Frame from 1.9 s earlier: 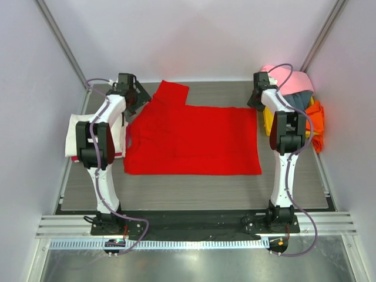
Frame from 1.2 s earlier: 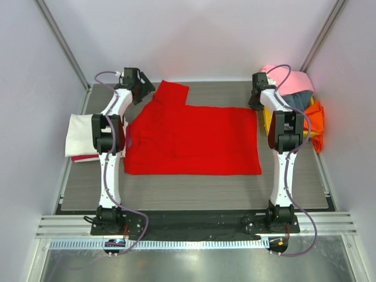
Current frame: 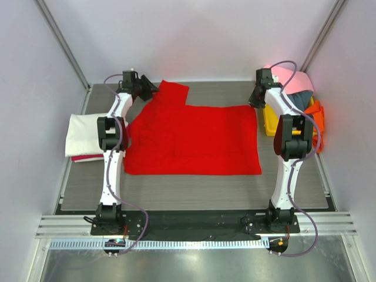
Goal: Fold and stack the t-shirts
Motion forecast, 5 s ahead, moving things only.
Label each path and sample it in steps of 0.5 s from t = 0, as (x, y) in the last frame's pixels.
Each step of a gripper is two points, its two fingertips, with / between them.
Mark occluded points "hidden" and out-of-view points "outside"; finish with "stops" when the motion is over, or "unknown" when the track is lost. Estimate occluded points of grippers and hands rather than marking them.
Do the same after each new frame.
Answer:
red t-shirt: (190, 137) (190, 137) (191, 138) (192, 139) (192, 143) (192, 148) stops
robot's left gripper: (155, 95)/(160, 90) (159, 96)/(159, 96) (157, 96)/(157, 96) (153, 97)/(153, 97) (147, 101)/(147, 101) (145, 116)/(145, 116) (141, 135)/(141, 135) (141, 147)/(142, 147) (140, 148)/(146, 145) (142, 138)/(147, 135) (140, 142)/(146, 139)
robot's right gripper: (253, 106)/(253, 106) (252, 107)/(252, 107) (254, 108)/(254, 108) (259, 111)/(259, 111) (262, 118)/(262, 118) (262, 125)/(262, 125) (261, 139)/(261, 139) (260, 138)/(266, 143) (245, 136)/(247, 137) (218, 141)/(220, 142) (186, 134)/(189, 135)

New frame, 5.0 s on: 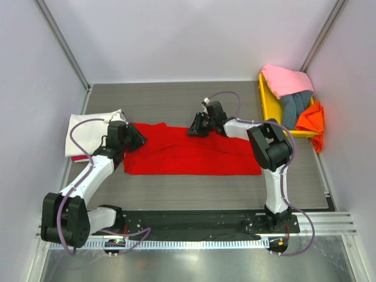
robot's left gripper: (140, 142)/(146, 139) (139, 142)/(145, 139) (138, 143)/(144, 140) (133, 144)/(140, 139) (131, 145)/(138, 140) (130, 146)/(137, 141) (129, 148)/(137, 142) (136, 150)/(144, 145) (142, 151)/(150, 146) (149, 162)/(157, 159) (152, 162)/(156, 161)
robot's right gripper: (186, 134)/(188, 135) (181, 150)/(184, 150) (170, 132)/(175, 133) (166, 127)/(171, 129) (167, 127)/(167, 127) (165, 132)/(165, 132) (171, 152)/(171, 152) (175, 177)/(175, 177) (171, 169)/(175, 169) (175, 174)/(180, 172) (177, 180)/(181, 177)

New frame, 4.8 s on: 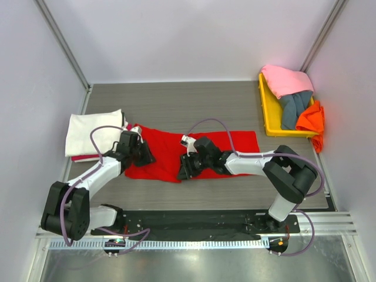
robot's left gripper: (152, 162)/(156, 160) (152, 163)/(156, 162) (154, 163)/(155, 162) (152, 163)/(155, 162) (150, 166)/(154, 164) (151, 167)/(153, 166) (152, 164)/(152, 164) (146, 165)/(146, 165) stops
robot's right gripper: (177, 178)/(181, 176) (176, 181)/(179, 178) (177, 179)/(177, 179) (176, 179)/(176, 179) (176, 178)/(176, 178) (176, 177)/(176, 177) (178, 173)/(178, 173) (176, 169)/(176, 169) (178, 167)/(178, 167) (179, 164)/(182, 163) (176, 168)/(176, 168)

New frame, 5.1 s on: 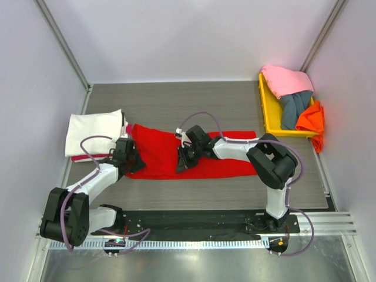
red t-shirt: (192, 154) (192, 154) (192, 154) (192, 154) (192, 153) (192, 153) (192, 153) (191, 153) (191, 151) (191, 144) (194, 148)
robot's left gripper: (144, 165)/(145, 165) (144, 162)/(146, 161) (154, 160)/(156, 159) (153, 171)/(154, 170) (149, 169)/(150, 168) (144, 162)/(146, 161) (137, 171)/(137, 171) (145, 151)/(145, 151) (149, 144)/(149, 144) (159, 122)/(159, 122) (181, 108)/(181, 108)
robot's right gripper: (177, 172)/(177, 172) (179, 173)/(180, 173) (174, 170)/(174, 170) (167, 177)/(167, 177) (184, 176)/(185, 176) (210, 157)/(210, 157) (234, 161)/(234, 161) (242, 161)/(242, 161) (246, 163)/(246, 163) (238, 169)/(238, 169) (196, 193)/(196, 193)

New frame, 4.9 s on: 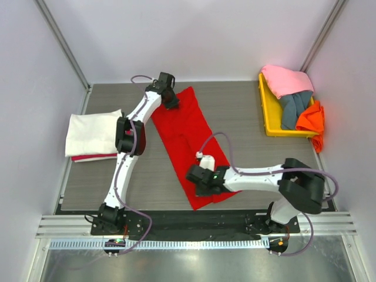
red t-shirt: (193, 148) (200, 149) (200, 149) (200, 149) (201, 148) stops
robot's left gripper: (179, 108)/(179, 108) (201, 106)/(201, 106) (201, 105)/(204, 103) (207, 133)/(211, 132) (218, 175)/(221, 175) (222, 194)/(225, 194) (225, 197)/(228, 197) (213, 174)/(222, 173) (173, 172)/(182, 170) (168, 186)/(175, 183) (175, 196)/(182, 193)
robot's right gripper: (199, 192)/(199, 192) (185, 169)/(185, 169) (225, 121)/(233, 125) (222, 110)/(228, 115) (218, 102)/(222, 105) (221, 97)/(221, 97) (219, 92)/(221, 95) (224, 90)/(230, 95) (220, 119)/(225, 121) (222, 152)/(226, 153) (227, 189)/(234, 191)

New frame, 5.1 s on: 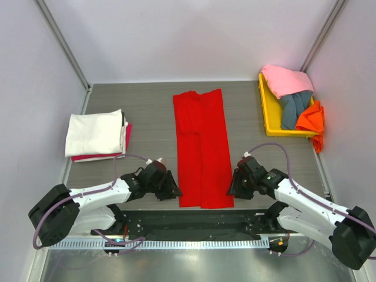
red t-shirt: (203, 150) (203, 150) (203, 150) (203, 148) (202, 141) (202, 130) (201, 127) stops
robot's left gripper: (176, 196)/(182, 194) (179, 199)/(183, 197) (180, 202)/(182, 200) (182, 199)/(182, 199) (180, 176)/(180, 176) (181, 139)/(181, 139) (179, 132)/(179, 132) (177, 128)/(177, 128) (176, 133)/(182, 127) (175, 152)/(182, 146) (176, 160)/(181, 156)
robot's right gripper: (227, 194)/(234, 196) (229, 201)/(235, 202) (230, 203)/(233, 204) (229, 201)/(229, 201) (228, 172)/(228, 172) (229, 138)/(229, 138) (226, 124)/(226, 124) (224, 123)/(224, 123) (219, 120)/(230, 124) (228, 145)/(235, 148) (227, 157)/(232, 159)

